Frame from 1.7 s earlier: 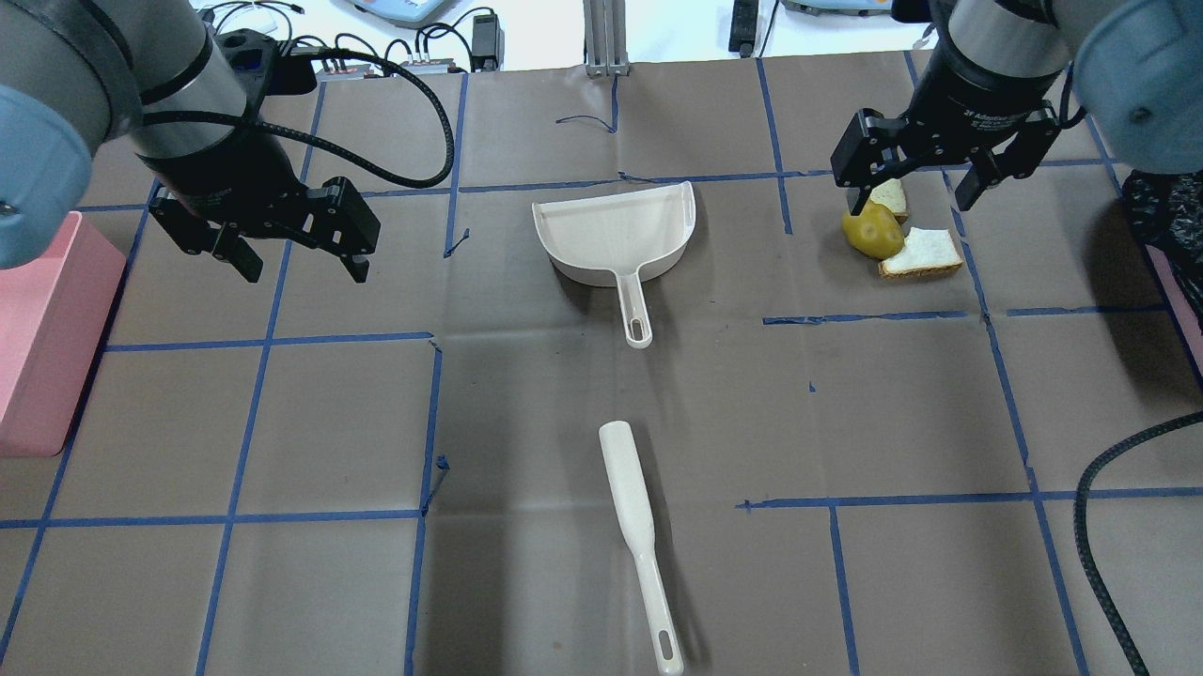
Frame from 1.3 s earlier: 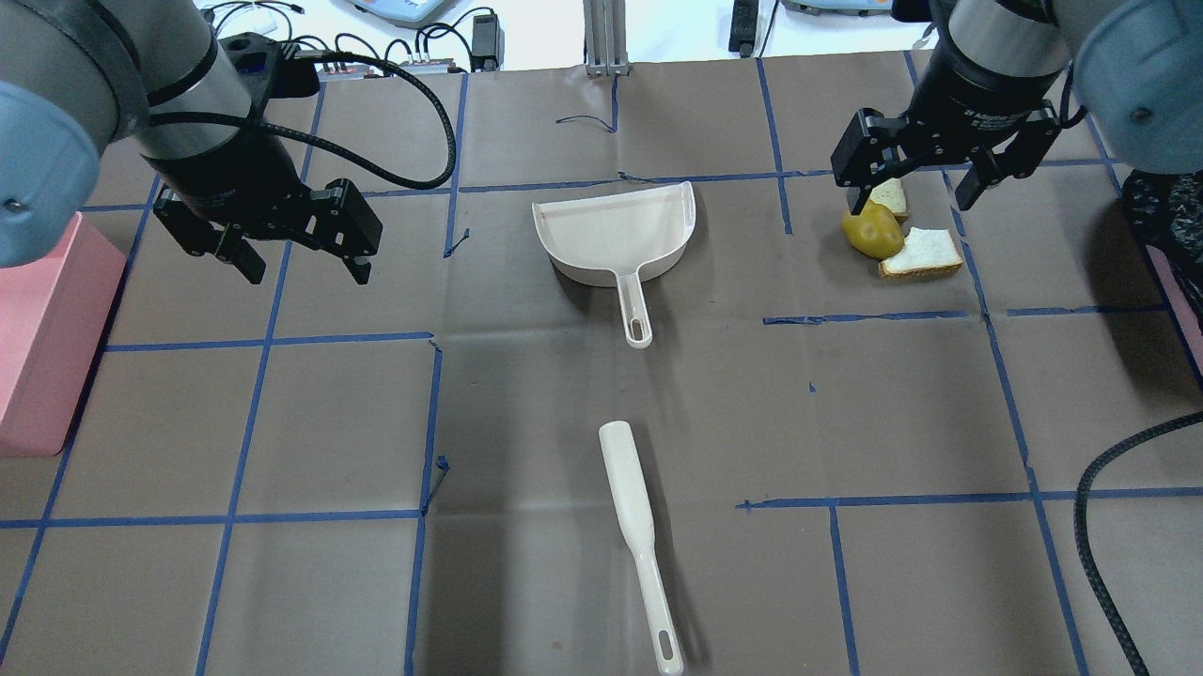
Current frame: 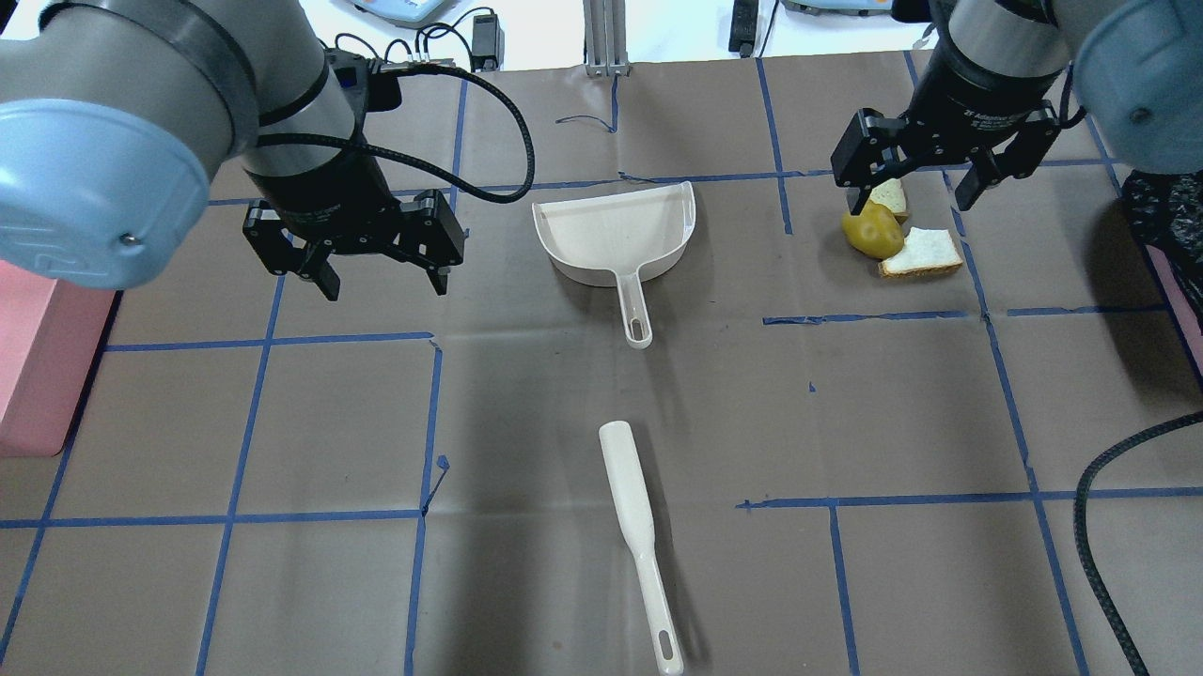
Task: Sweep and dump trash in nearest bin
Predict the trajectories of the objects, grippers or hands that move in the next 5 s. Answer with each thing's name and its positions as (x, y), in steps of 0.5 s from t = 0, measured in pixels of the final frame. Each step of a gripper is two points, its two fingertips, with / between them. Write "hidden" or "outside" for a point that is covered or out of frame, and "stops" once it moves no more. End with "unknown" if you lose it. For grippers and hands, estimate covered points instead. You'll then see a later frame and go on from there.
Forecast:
robot's left gripper: (339, 292)/(438, 287) (431, 324)/(528, 311) (481, 399)/(575, 381) (541, 446)/(633, 433) (574, 502)/(663, 494) (578, 561)/(663, 539) (596, 598)/(677, 572) (617, 602)/(695, 580) (610, 602)/(686, 580) (615, 609)/(682, 587) (627, 621)/(689, 601)

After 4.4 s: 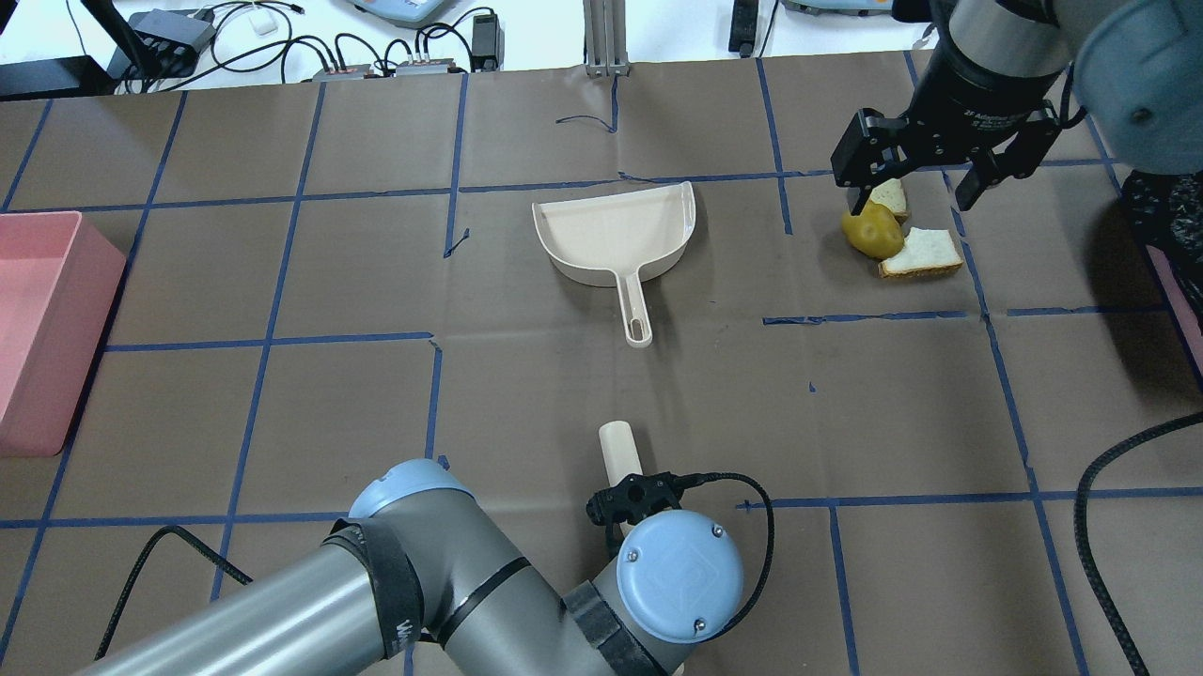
white hand brush: (639, 537) (639, 537) (643, 534) (648, 529) (637, 498) (607, 446) (531, 392) (462, 306) (407, 252) (383, 233) (380, 229)
robot's left gripper: (614, 608)/(682, 586) (625, 620)/(688, 599) (648, 633)/(690, 619) (663, 641)/(687, 634) (649, 598)/(675, 597) (597, 565)/(623, 564) (533, 511)/(560, 506) (445, 412)/(474, 409) (372, 344)/(400, 344) (349, 336)/(379, 336) (347, 333)/(376, 333)
robot's right gripper: (854, 210)/(952, 206) (854, 210)/(952, 207) (854, 210)/(952, 206) (854, 209)/(952, 206) (854, 210)/(952, 206) (854, 210)/(951, 206) (852, 209)/(950, 205) (844, 211)/(941, 207) (816, 223)/(908, 219) (715, 216)/(801, 212) (625, 221)/(705, 217)

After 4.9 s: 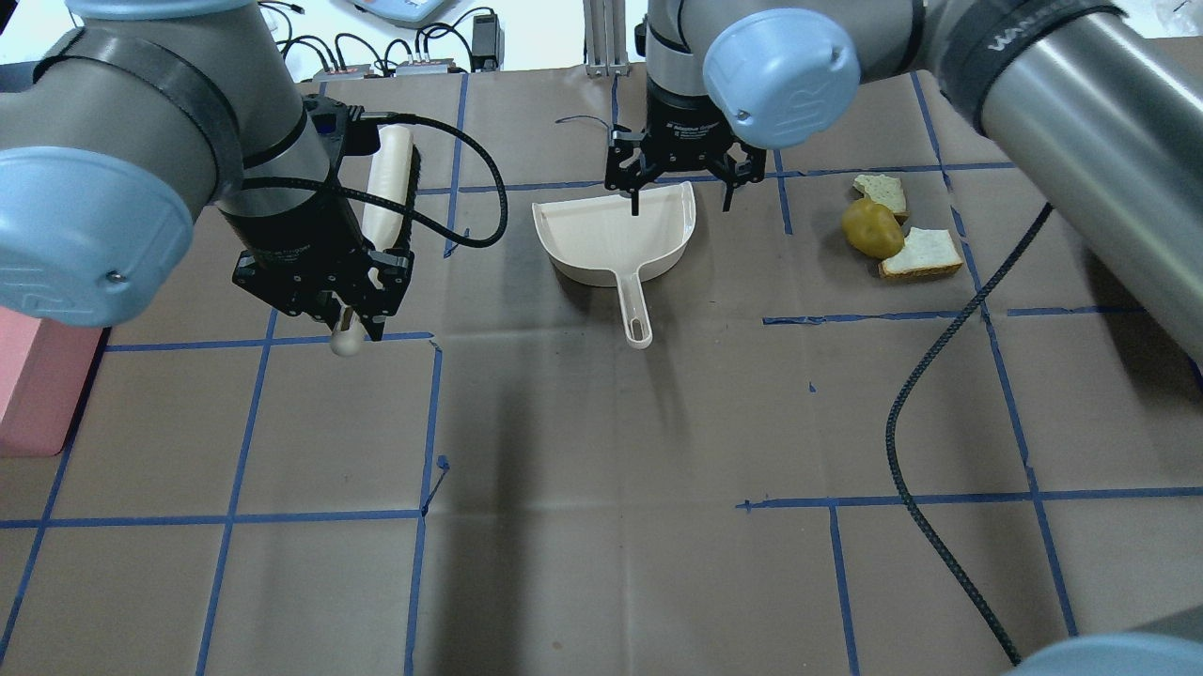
white dustpan: (618, 242) (618, 242) (618, 242) (618, 242) (618, 242) (618, 242) (618, 242) (619, 242) (620, 242) (628, 223) (666, 207)
robot's right gripper: (641, 212)/(724, 209) (612, 251)/(689, 246) (603, 277)/(677, 272) (587, 297)/(657, 291) (590, 317)/(658, 310) (589, 306)/(657, 301) (590, 299)/(657, 294) (597, 303)/(653, 299) (616, 307)/(640, 305) (624, 290)/(648, 288) (679, 265)/(705, 263)

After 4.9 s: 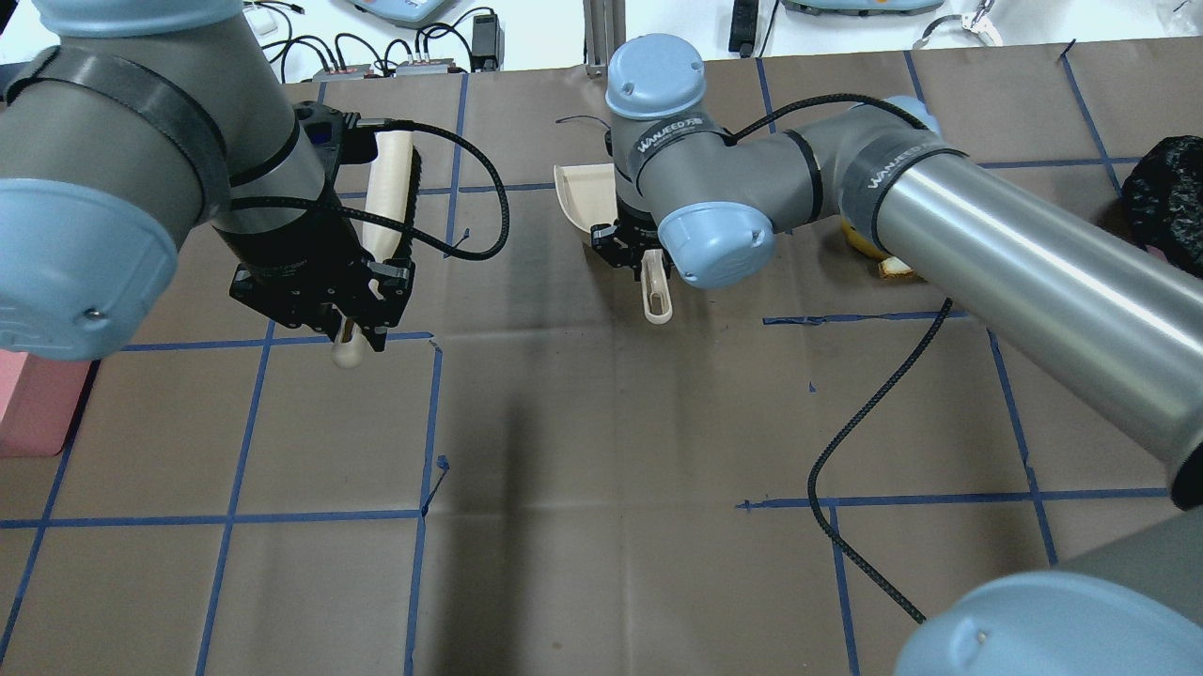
white hand brush: (380, 237) (408, 232) (436, 227) (456, 218) (531, 182) (626, 154) (691, 136) (722, 141) (748, 145) (788, 148) (828, 152)
white dustpan: (639, 210) (742, 197) (845, 184) (937, 178) (1051, 190) (1083, 203) (1123, 214) (1127, 221) (1113, 229) (1089, 238) (1065, 248)
robot's left gripper: (351, 343)/(380, 343) (367, 336)/(396, 336) (405, 336)/(433, 335) (422, 325)/(450, 326) (489, 286)/(516, 289) (580, 250)/(606, 255) (639, 226)/(664, 233) (675, 232)/(698, 239) (696, 210)/(717, 220) (736, 205)/(756, 215) (764, 221)/(783, 230)
robot's right gripper: (656, 271)/(681, 270) (738, 254)/(766, 252) (863, 239)/(893, 238) (1002, 231)/(1032, 231) (1114, 250)/(1143, 245) (1186, 259)/outside outside outside outside (1196, 249)/(1192, 227) (1171, 248)/(1166, 227)

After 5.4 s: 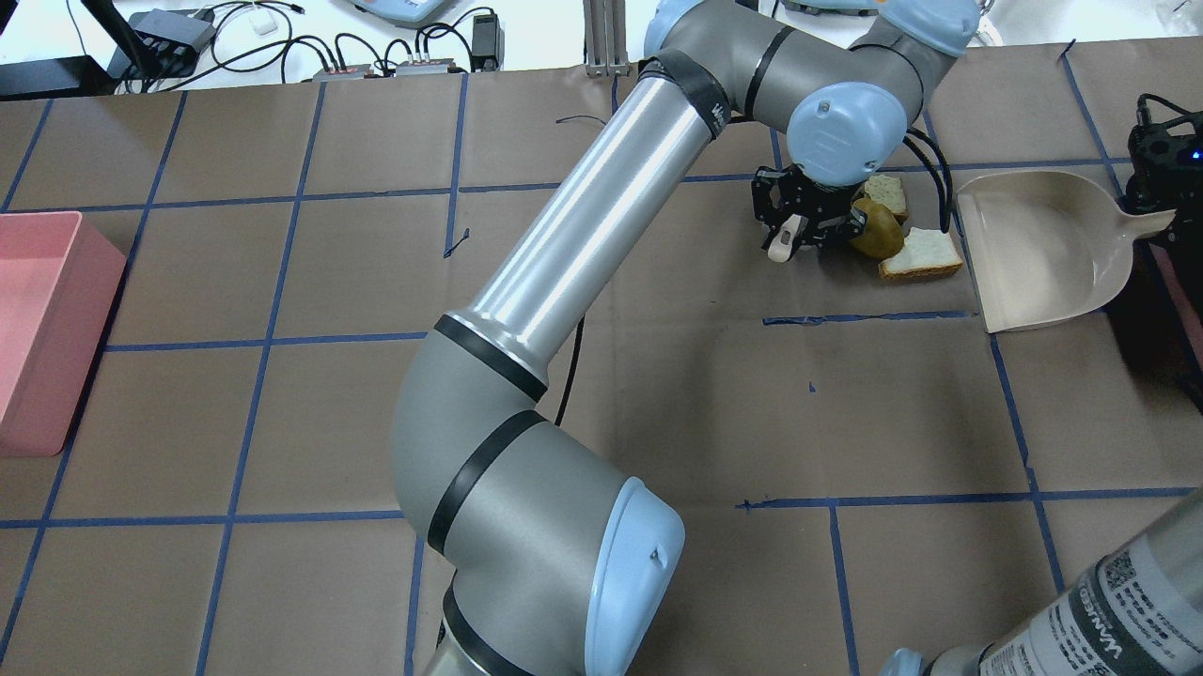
white hand brush: (833, 180) (844, 202) (857, 213) (885, 223) (923, 233) (953, 240) (975, 242) (962, 255) (925, 285) (914, 303) (931, 308)
white dustpan: (1045, 248) (1034, 241) (1026, 240) (1026, 240) (1026, 240) (1026, 240) (1026, 240) (1024, 239) (1020, 238) stops
yellow potato: (872, 227) (872, 227) (876, 229) hidden (953, 245) (993, 252) (1030, 258) (1050, 264) stops
large white bread piece: (921, 255) (918, 255) (912, 258) (934, 272) (972, 285) (974, 286) (967, 287) (962, 287) hidden (957, 285) hidden
robot's left gripper: (762, 243)/(781, 252) (779, 268)/(797, 277) (794, 283)/(813, 291) (828, 299)/(848, 306) (882, 314)/(904, 320) (933, 337)/(957, 339) (988, 338)/(1015, 337) (940, 336)/(965, 336) (946, 372)/(970, 369) (939, 383)/(961, 378) (962, 380)/(984, 374)
robot's right gripper: (1154, 243)/(1148, 223) (1135, 231)/(1128, 211) (1124, 229)/(1117, 209) (1124, 229)/(1117, 209) (1124, 229)/(1117, 209) (1124, 229)/(1117, 209) (1124, 229)/(1117, 209) (1121, 230)/(1113, 209) (1113, 228)/(1106, 208) stops

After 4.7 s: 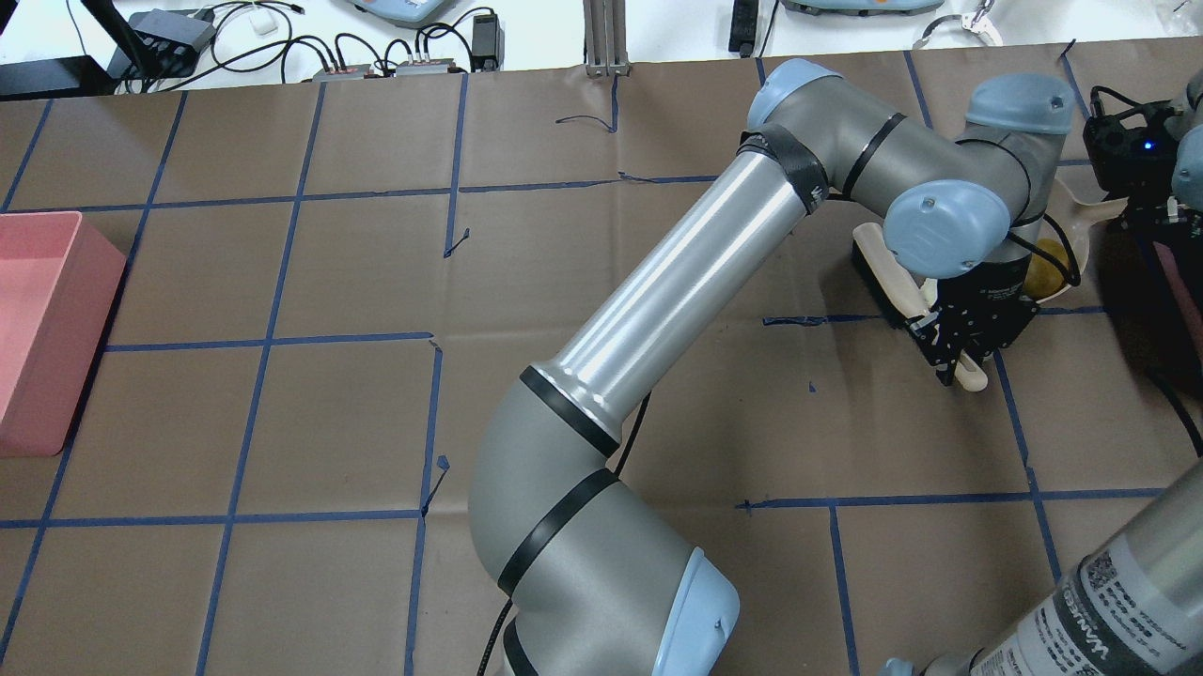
white hand brush: (910, 302) (951, 311) (989, 305) (982, 289) (944, 258) (900, 210) (810, 122) (640, 67) (500, 80) (454, 138) (429, 258)
white dustpan: (1013, 238) (1013, 241) (1013, 243) (1013, 244) (1013, 244) (1012, 241) (1006, 222) (1018, 184) (1037, 171) (1065, 166) (1170, 173)
yellow potato: (1038, 267) (1045, 261) hidden hidden (1026, 214) (1017, 201) (1011, 182) (1025, 147) (1041, 134) (1068, 128) (1177, 126)
large white bread piece: (955, 285) hidden hidden hidden (1006, 274) (1007, 269) (1006, 252) (1017, 218) (1033, 205) (1062, 200) (1177, 208)
small bread piece: hidden hidden hidden hidden hidden hidden (951, 193) (960, 156) (973, 143) (1000, 137) (1113, 141)
robot's left gripper: (940, 380)/(962, 375) (986, 386)/(1009, 379) (1046, 384)/(1071, 375) (1051, 369)/(1077, 360) (965, 351)/(991, 346) (879, 276)/(904, 272) (769, 205)/(796, 202) (635, 184)/(663, 183) (485, 199)/(514, 198) (388, 270)/(417, 267) (405, 365)/(432, 363)
robot's right gripper: (1107, 231)/(1100, 210) (1110, 234)/(1103, 214) (1111, 238)/(1103, 218) (1109, 242)/(1101, 222) (1108, 240)/(1100, 220) (1105, 225)/(1098, 205) (1097, 210)/(1090, 190) (1118, 187)/(1110, 166) (1141, 175)/(1132, 155) (1201, 157)/(1190, 135) outside

